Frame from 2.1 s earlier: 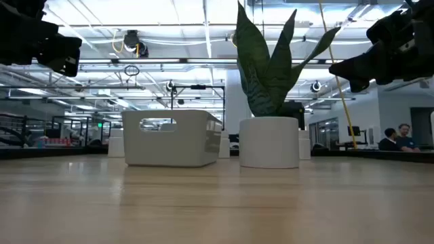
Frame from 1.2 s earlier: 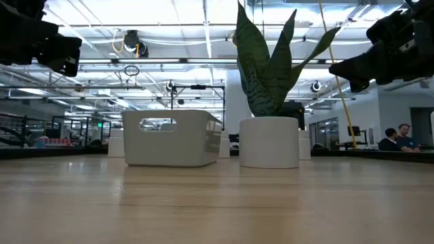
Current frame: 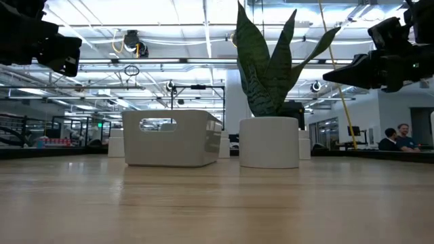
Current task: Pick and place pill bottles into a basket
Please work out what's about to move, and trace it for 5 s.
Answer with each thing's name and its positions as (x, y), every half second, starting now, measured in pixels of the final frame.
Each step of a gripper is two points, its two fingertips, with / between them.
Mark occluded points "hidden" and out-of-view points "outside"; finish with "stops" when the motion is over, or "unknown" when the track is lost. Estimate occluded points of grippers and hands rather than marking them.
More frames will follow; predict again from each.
robot's right gripper: (325, 80)/(324, 80) (345, 16)/(344, 18) outside outside (282, 58)/(294, 65) (284, 96)/(302, 99) (291, 117)/(309, 118) (289, 124)/(307, 125) (287, 127)/(303, 128) (291, 128)/(306, 128) (295, 128)/(304, 128)

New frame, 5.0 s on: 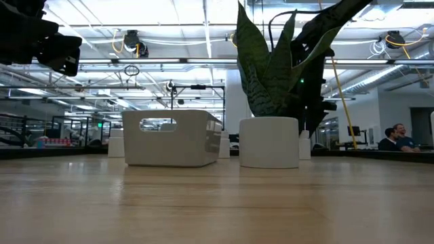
white pill bottle: (302, 145) (284, 100) (265, 56) (254, 29) hidden (180, 33) (182, 92) (188, 115) (194, 131) (196, 142) hidden
robot's right gripper: (295, 128)/(304, 128) (292, 121)/(300, 121) (270, 54)/(277, 60) outside outside (180, 19)/(187, 29) (187, 80)/(193, 86) (193, 107)/(198, 108) (208, 127)/(213, 126) (205, 129)/(210, 129) (204, 128)/(211, 128)

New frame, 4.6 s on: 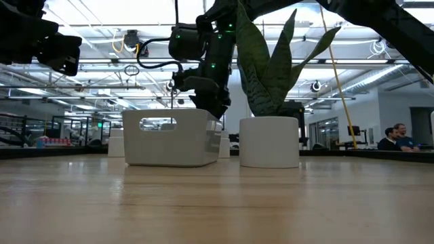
robot's right gripper: (205, 129)/(210, 129) (204, 124)/(211, 124) (201, 77)/(209, 83) outside outside outside outside outside outside outside outside

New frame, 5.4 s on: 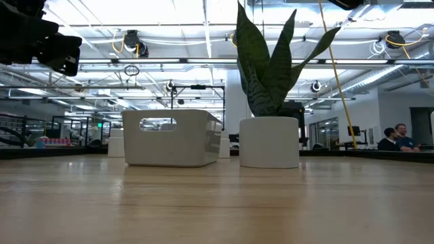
white pill bottle: (433, 132) (433, 132) (433, 132) (433, 132) (430, 134) (264, 49) hidden hidden hidden (164, 13) (178, 71)
robot's right gripper: outside outside outside outside (433, 83)/outside (251, 1)/(274, 27) outside outside outside outside/(185, 10) (188, 59)/(197, 70)

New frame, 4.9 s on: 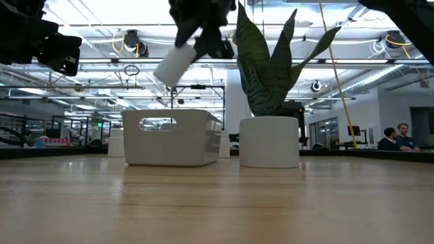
white pill bottle: (175, 65) (192, 94) (189, 111) (187, 117) (181, 106) hidden hidden hidden hidden hidden hidden
robot's left gripper: (79, 41)/(56, 29) (79, 41)/(56, 29) (79, 41)/(56, 29) (79, 41)/(56, 29) (79, 41)/(56, 29) outside (89, 8)/outside outside outside outside outside
robot's right gripper: (183, 49)/(192, 62) (201, 77)/(207, 84) (199, 97)/(204, 102) (197, 100)/(202, 104) (190, 86)/(197, 93) (172, 33)/(182, 48) outside outside outside outside outside

